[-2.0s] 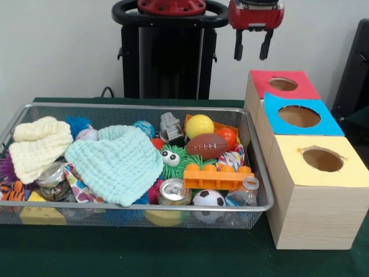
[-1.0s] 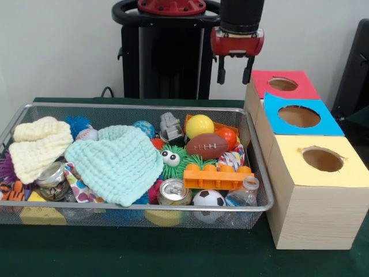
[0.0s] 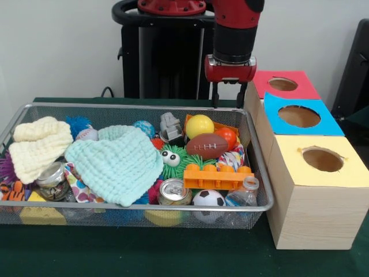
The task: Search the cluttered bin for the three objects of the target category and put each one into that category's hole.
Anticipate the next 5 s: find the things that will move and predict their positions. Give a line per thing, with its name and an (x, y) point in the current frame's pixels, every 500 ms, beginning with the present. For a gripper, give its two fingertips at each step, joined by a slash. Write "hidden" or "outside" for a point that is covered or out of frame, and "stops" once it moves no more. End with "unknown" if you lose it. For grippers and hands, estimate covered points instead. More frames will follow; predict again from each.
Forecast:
polka dot crumpled wrapper: (232, 158) (232, 158) (232, 158) (232, 159) (232, 159) (234, 160) (236, 160) (238, 161) (238, 162) (239, 162) hidden
red ball: (225, 139) (225, 139) (225, 140) (224, 142) (225, 144) (231, 146) (237, 149) (243, 151) (243, 152) (245, 156) (245, 158)
brown toy football: (206, 147) (206, 147) (206, 147) (205, 148) (205, 148) (206, 149) (208, 149) (209, 149) (209, 150) (210, 151) (213, 152)
yellow ball: (199, 128) (199, 128) (198, 129) (194, 130) stops
gripper: (233, 107)/(216, 107) (236, 122)/(219, 122) (234, 135)/(216, 135) (231, 138)/(213, 138) (229, 142)/(211, 142) (233, 142)/(214, 142) (242, 144)/(222, 146) (247, 146)/(227, 148) (247, 148)/(228, 149) (249, 154)/(229, 155) (235, 157)/(235, 157)

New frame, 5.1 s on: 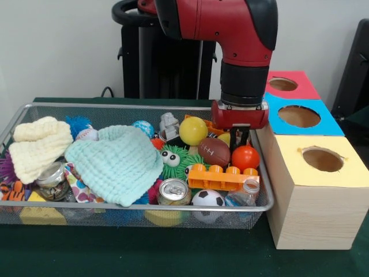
brown toy football: (214, 152) (214, 152) (206, 150) (212, 151) (212, 151) stops
gripper: (234, 158)/(234, 158) (233, 158)/(233, 158) (221, 141)/(221, 141) (209, 131)/(209, 131) (215, 136)/(214, 136) (241, 138)/(221, 139) (251, 138)/(231, 140) (251, 139)/(232, 141) (246, 140)/(227, 141) (241, 140)/(223, 141) (236, 146)/(218, 147)

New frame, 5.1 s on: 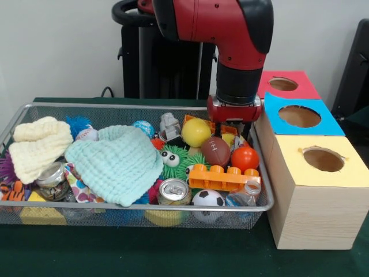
polka dot crumpled wrapper: (239, 148) (240, 149) (241, 149) (241, 149) (241, 149) (241, 149) (241, 150) (242, 150) (241, 141) (238, 130) (234, 114)
gripper: (236, 147)/(218, 147) (236, 156)/(218, 158) (242, 154)/(223, 158) (245, 152)/(226, 156) (245, 152)/(226, 155) (245, 152)/(226, 155) (244, 151)/(228, 154) (242, 151)/(242, 151) (244, 145)/(244, 145) (238, 115)/(238, 115) (238, 97)/(238, 97)

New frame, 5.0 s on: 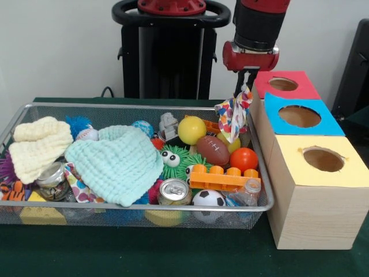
polka dot crumpled wrapper: (234, 114) (231, 112) (238, 100) (251, 111) (270, 120) (283, 121) (298, 125) (315, 131) (326, 136) (334, 140) (333, 145)
gripper: (239, 97)/(239, 97) (236, 96)/(236, 96) (242, 82)/(242, 82) (258, 92)/(258, 92) (280, 111)/(280, 111) (293, 116)/(293, 116) (308, 118)/(308, 118) (328, 126)/(328, 126) (335, 139)/(335, 139) (348, 145)/(348, 145) (349, 147)/(349, 147)

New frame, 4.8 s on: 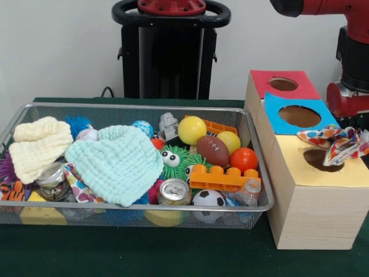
polka dot crumpled wrapper: (338, 143) (327, 147) (306, 149) stops
gripper: (350, 146)/(350, 146) (338, 149)/(338, 149) (317, 152)/(317, 152) (311, 161)/(311, 161) (311, 161)/(311, 161) stops

